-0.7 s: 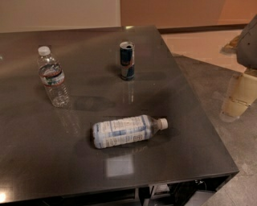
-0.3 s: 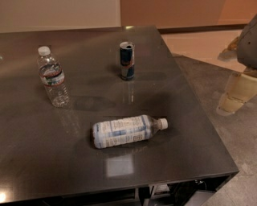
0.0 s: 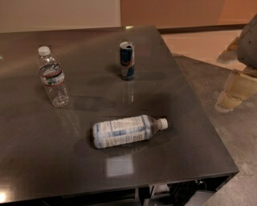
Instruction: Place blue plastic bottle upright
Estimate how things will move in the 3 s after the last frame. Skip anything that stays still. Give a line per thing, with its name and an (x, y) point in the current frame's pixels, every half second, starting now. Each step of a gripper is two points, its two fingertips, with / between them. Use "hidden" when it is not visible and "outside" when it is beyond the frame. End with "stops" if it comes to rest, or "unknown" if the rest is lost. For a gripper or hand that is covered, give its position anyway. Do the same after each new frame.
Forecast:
robot gripper with tan fingers: (221, 109)/(218, 60) (226, 116)/(222, 50) (214, 117)/(211, 50) (194, 115)/(192, 54) (173, 113)/(173, 58) (164, 123)/(160, 67) (155, 132)/(147, 76)

